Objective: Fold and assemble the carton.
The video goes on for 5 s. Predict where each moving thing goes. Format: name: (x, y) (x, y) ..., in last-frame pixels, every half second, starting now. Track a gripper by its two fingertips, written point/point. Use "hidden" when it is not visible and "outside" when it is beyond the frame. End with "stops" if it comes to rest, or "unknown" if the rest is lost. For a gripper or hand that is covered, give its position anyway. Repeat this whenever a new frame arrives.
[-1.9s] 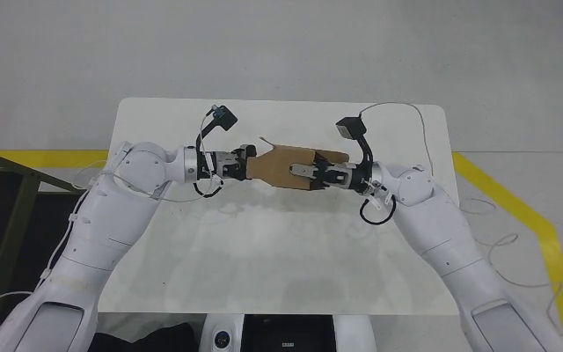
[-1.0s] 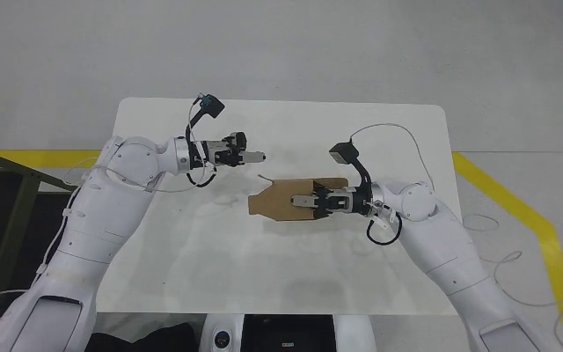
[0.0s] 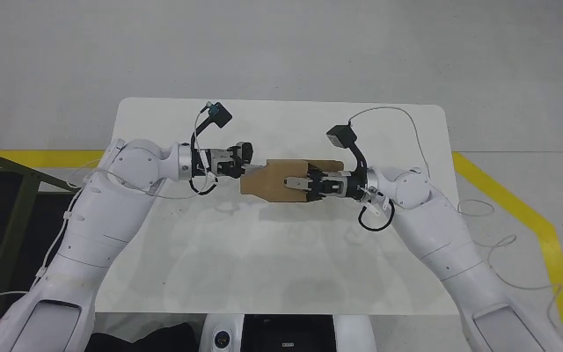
brown cardboard carton: (289, 180) (303, 176) (311, 174) (310, 173) (306, 173) (303, 172) (301, 172) (299, 172) (298, 172) (297, 175) (296, 177)
robot's left gripper: (251, 153)/(266, 173) (247, 148)/(263, 167) (248, 146)/(262, 171) (248, 149)/(270, 172) (248, 151)/(267, 170) (250, 154)/(269, 174) (256, 157)/(273, 177) (257, 157)/(273, 177) (258, 159)/(274, 178) (256, 161)/(268, 177) (261, 164)/(272, 181)
robot's right gripper: (284, 181)/(284, 181) (293, 177)/(293, 177) (306, 174)/(306, 174) (299, 175)/(299, 175) (291, 177)/(291, 177) (287, 175)/(287, 175) (284, 176)/(284, 176) (282, 176)/(282, 176) (284, 174)/(283, 174) (283, 177)/(283, 177) (281, 178)/(281, 177)

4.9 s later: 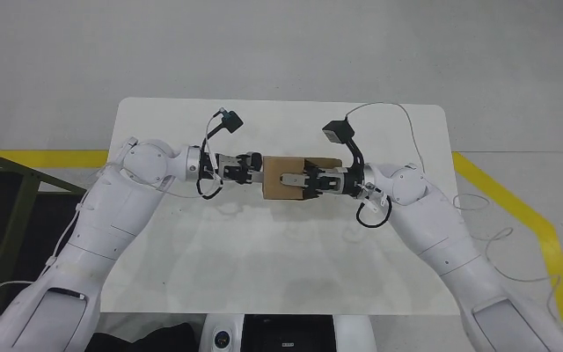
brown cardboard carton: (296, 177) (298, 180) (299, 183) (292, 187) (289, 191) (291, 192) (291, 192) (291, 192) (291, 192) (289, 193) (285, 195)
robot's left gripper: (261, 164)/(272, 180) (250, 155)/(264, 176) (233, 136)/(250, 174) (230, 146)/(244, 193) (237, 157)/(250, 208) (248, 165)/(261, 220) (257, 168)/(267, 223) (263, 166)/(272, 220) stops
robot's right gripper: (280, 178)/(280, 178) (288, 182)/(288, 181) (281, 183)/(281, 183) (277, 185)/(279, 189) (286, 186)/(287, 190) (305, 192)/(301, 189) (322, 196)/(318, 184) (316, 193)/(316, 192) (311, 211)/(311, 211) (307, 205)/(307, 205) (293, 201)/(293, 201)

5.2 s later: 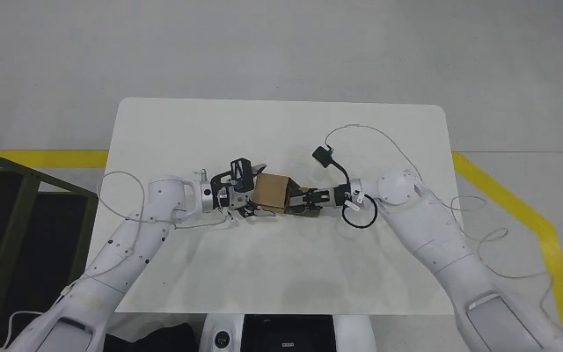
robot's right gripper: (288, 202)/(288, 202) (279, 200)/(279, 200) (291, 199)/(292, 199) (299, 191)/(299, 191) (289, 196)/(289, 196) (274, 197)/(274, 197) (276, 197)/(276, 197) (295, 200)/(295, 200) (314, 207)/(322, 209) (309, 208)/(317, 211) (298, 199)/(306, 203)

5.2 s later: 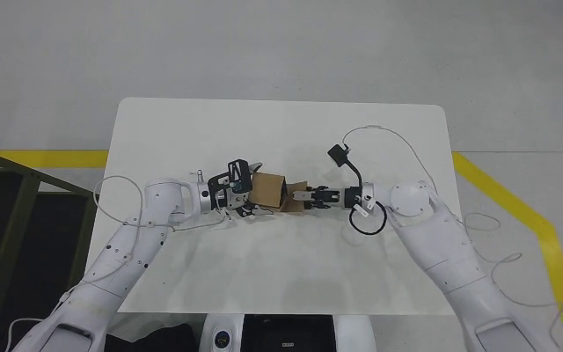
robot's left gripper: (260, 164)/(271, 216) (259, 164)/(270, 216) (259, 165)/(269, 216) (259, 165)/(269, 217) (259, 166)/(269, 217) (259, 166)/(269, 217) (259, 166)/(269, 218) (260, 167)/(270, 219) (259, 167)/(269, 219) (251, 157)/(265, 207) (229, 135)/(246, 184)
robot's right gripper: (293, 195)/(299, 197) (281, 194)/(286, 196) (281, 195)/(284, 196) (284, 195)/(286, 196) (285, 194)/(289, 195) (286, 195)/(290, 195) (284, 195)/(289, 195) (277, 193)/(282, 193) (276, 191)/(283, 190) (288, 191)/(296, 190) (313, 190)/(322, 171)

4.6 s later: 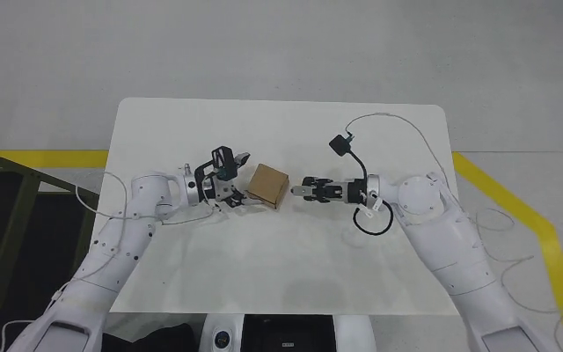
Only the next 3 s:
robot's left gripper: (248, 155)/(261, 205) (218, 124)/(241, 172) (176, 95)/(212, 132) (136, 71)/(181, 101) (114, 59)/(164, 87) stops
robot's right gripper: (292, 191)/(302, 187) (319, 193)/(328, 168) (356, 166)/(384, 128) (373, 143)/(416, 105) (379, 135)/(427, 96) stops

